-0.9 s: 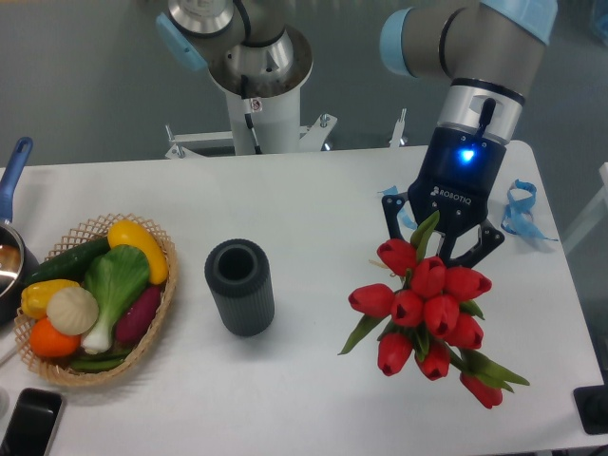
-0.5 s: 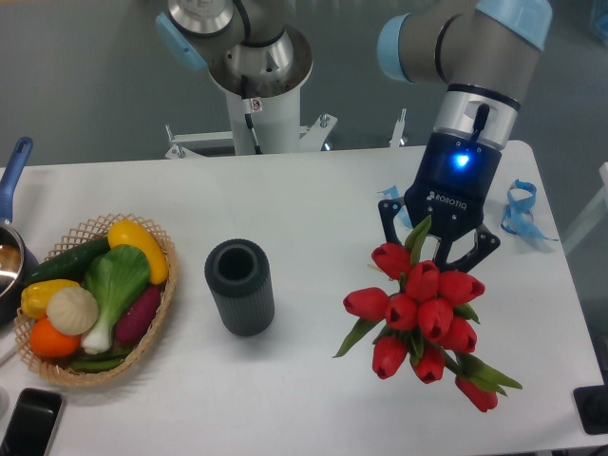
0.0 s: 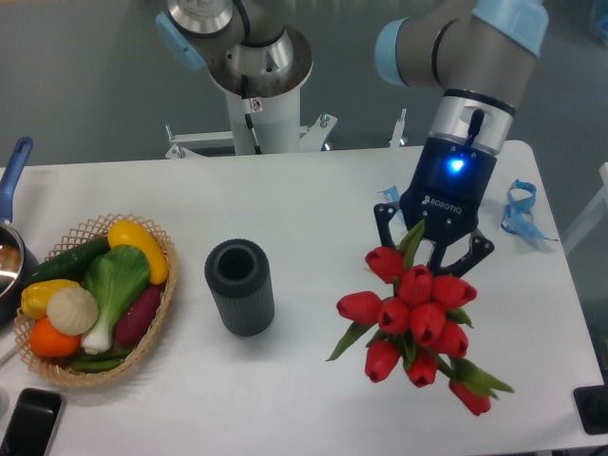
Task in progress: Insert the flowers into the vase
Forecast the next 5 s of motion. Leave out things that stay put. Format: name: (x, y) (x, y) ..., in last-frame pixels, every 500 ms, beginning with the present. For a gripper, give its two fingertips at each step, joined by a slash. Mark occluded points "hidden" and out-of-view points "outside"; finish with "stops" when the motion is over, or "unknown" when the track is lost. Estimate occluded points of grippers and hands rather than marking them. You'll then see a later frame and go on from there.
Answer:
red tulip bouquet: (414, 318) (371, 339) (320, 255) (286, 199) (269, 177) (264, 185) (258, 193) (244, 205) (233, 213) (229, 220) (234, 230)
gripper: (412, 306)/(401, 301) (375, 330)/(364, 325) (322, 283)/(311, 276) (285, 219)/(275, 212) (270, 204)/(260, 196) (274, 211)/(265, 202) (253, 222)/(246, 213) (236, 234)/(229, 226) (226, 233)/(220, 225) (222, 241)/(217, 234) (230, 248)/(224, 241)

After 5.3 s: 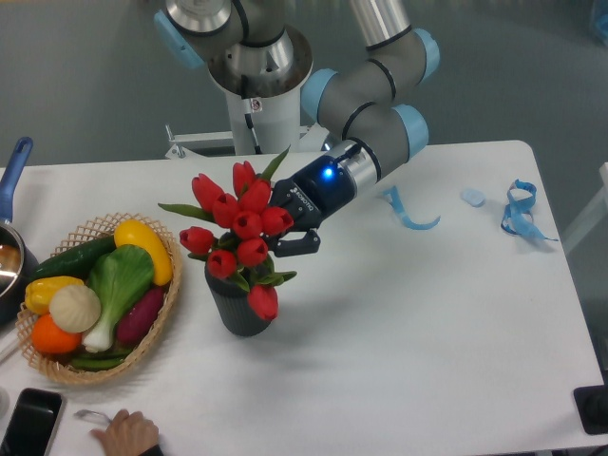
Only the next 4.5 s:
red tulip bouquet: (239, 237) (238, 244) (237, 250) (235, 252) (232, 254) stops
small metal utensil: (94, 416) (83, 411) (71, 407) stops
gripper: (238, 253)/(232, 246) (237, 261)/(229, 251) (242, 268)/(225, 247) (245, 271)/(223, 245) (258, 276)/(221, 234) (263, 274)/(225, 233) (300, 269)/(261, 236) (379, 208)/(329, 192) (429, 155)/(372, 142) (454, 115)/(404, 93)

